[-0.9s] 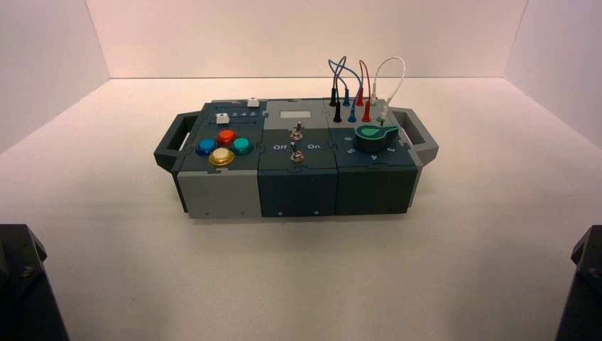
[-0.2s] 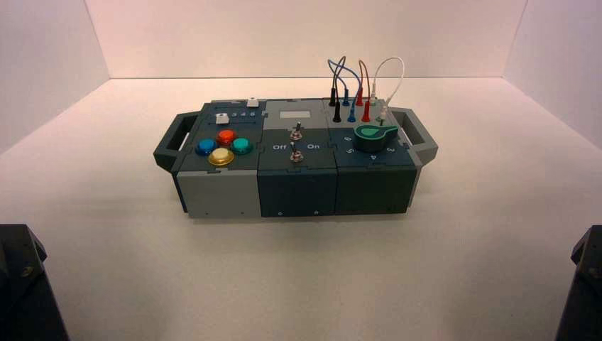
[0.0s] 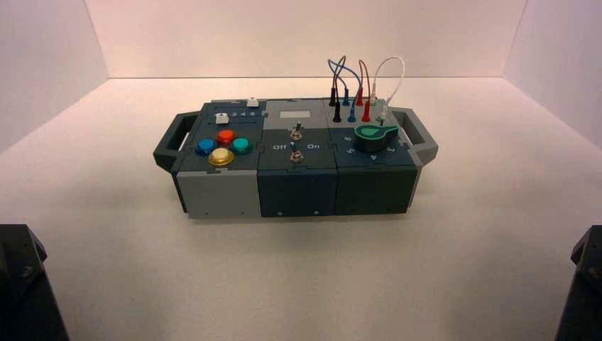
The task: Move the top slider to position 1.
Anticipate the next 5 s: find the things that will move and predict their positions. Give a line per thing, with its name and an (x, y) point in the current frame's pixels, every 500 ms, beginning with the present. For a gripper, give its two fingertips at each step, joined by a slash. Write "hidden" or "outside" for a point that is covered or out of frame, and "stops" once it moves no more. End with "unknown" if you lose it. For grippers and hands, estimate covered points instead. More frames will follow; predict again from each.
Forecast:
robot's left gripper: outside outside outside (102, 11)/(102, 11) (104, 16)/(104, 16) (103, 20)/(103, 20) (104, 22)/(104, 22) (105, 25)/(105, 25) stops
robot's right gripper: outside outside outside outside (318, 14)/(318, 14) (277, 42)/(277, 42) (266, 66)/(267, 66) (271, 77)/(271, 77) (268, 88)/(268, 88) (263, 90)/(263, 90) (261, 98)/(261, 98)

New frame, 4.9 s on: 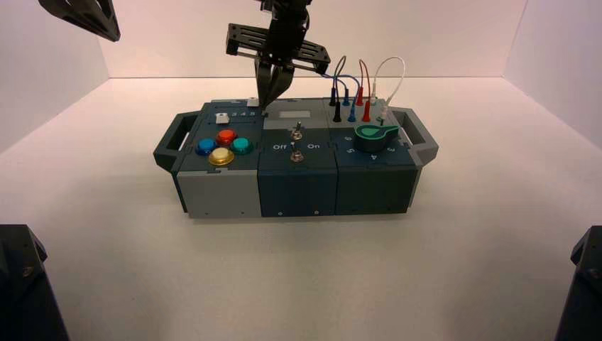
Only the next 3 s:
white slider knob: (253, 102) (251, 102) (246, 102) (241, 102) (234, 103) (228, 103) (220, 103)
robot's right gripper: (261, 99)/(261, 99) (258, 97)/(258, 97) (254, 93)/(254, 93) (246, 98)/(246, 98) (240, 97)/(240, 98) (231, 99)/(232, 99) (221, 98)/(221, 98)

